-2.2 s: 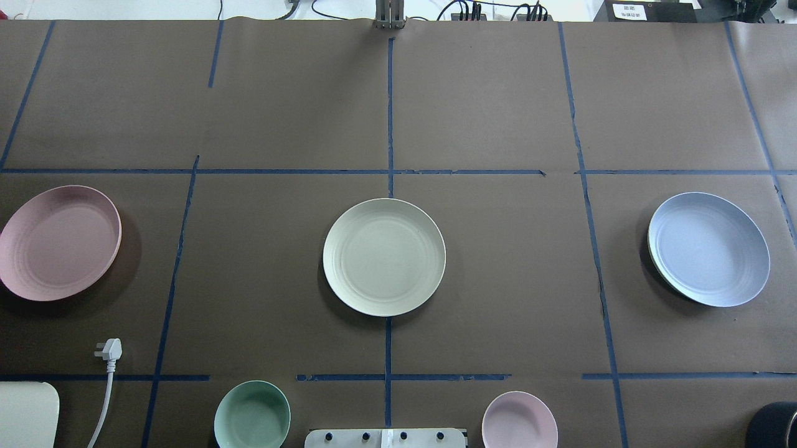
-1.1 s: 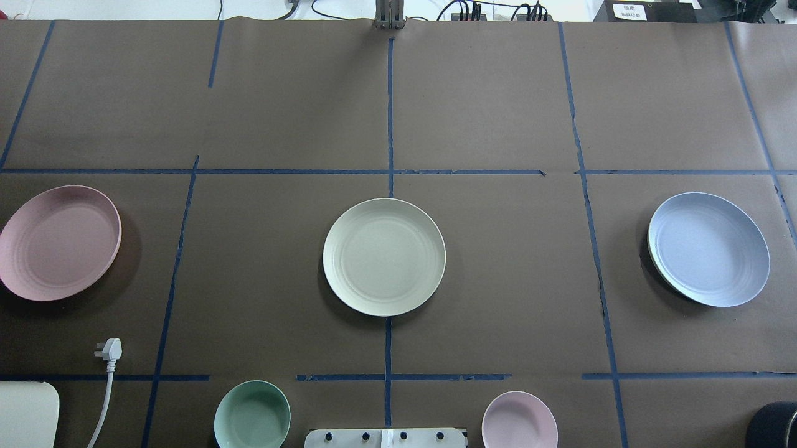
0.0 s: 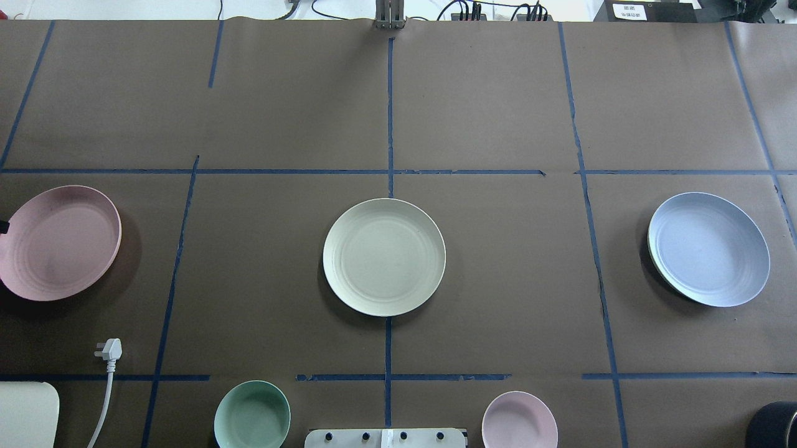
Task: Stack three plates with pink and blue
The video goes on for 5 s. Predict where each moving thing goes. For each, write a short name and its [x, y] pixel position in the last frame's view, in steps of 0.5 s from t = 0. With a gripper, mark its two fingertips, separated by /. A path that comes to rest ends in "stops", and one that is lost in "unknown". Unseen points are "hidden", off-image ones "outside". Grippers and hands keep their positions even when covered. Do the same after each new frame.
pink plate: [58, 243] [58, 243] [77, 243] [122, 217] [243, 203] [330, 216] [352, 231] [374, 246] [387, 255] stops
robot's left gripper: outside/[19, 250] [2, 262]/[37, 262] [27, 263]/[33, 263] [69, 240]/[71, 240] [185, 210]/[187, 210] [313, 245]/[315, 245] [333, 262]/[337, 261] [307, 260]/[338, 254] [210, 220]/[249, 220] [38, 190]/[76, 200] outside

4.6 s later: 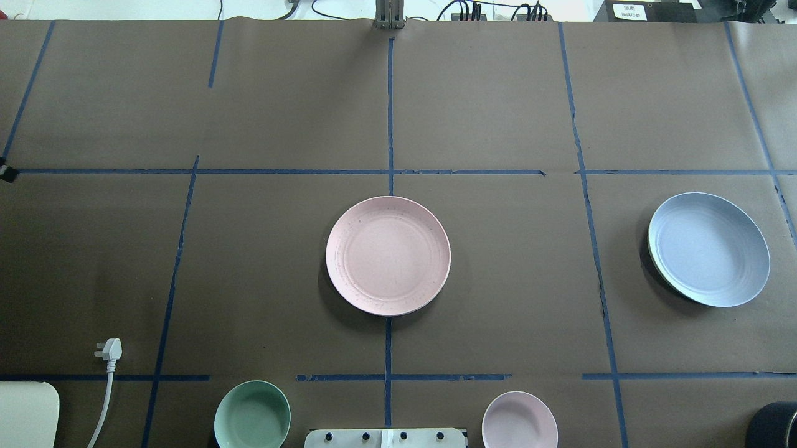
blue plate: [709, 249] [709, 249] [709, 249] [707, 249] [706, 249] [668, 234] [621, 216] [573, 197] [473, 207] [405, 233] [389, 252]
robot's left gripper: outside/[28, 200] outside outside stops
robot's right gripper: outside outside [773, 218]/outside [739, 239]/[775, 240] [741, 247]/[760, 248] [748, 248]/[750, 248] [730, 237]/[732, 237] [657, 200]/[659, 200] [526, 209]/[527, 209] [455, 242]/[457, 243] [446, 258]/[448, 258]

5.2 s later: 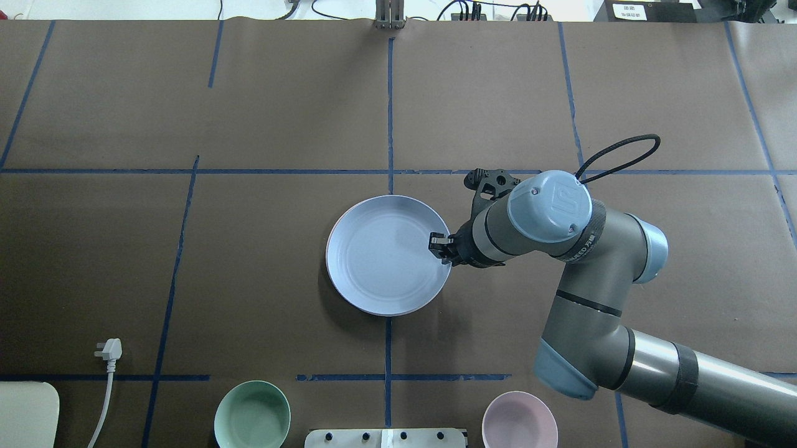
robot's right gripper: [443, 259]/[450, 260] [457, 220]/[492, 228] [569, 151]/[616, 152] [758, 160]/outside outside outside outside stops

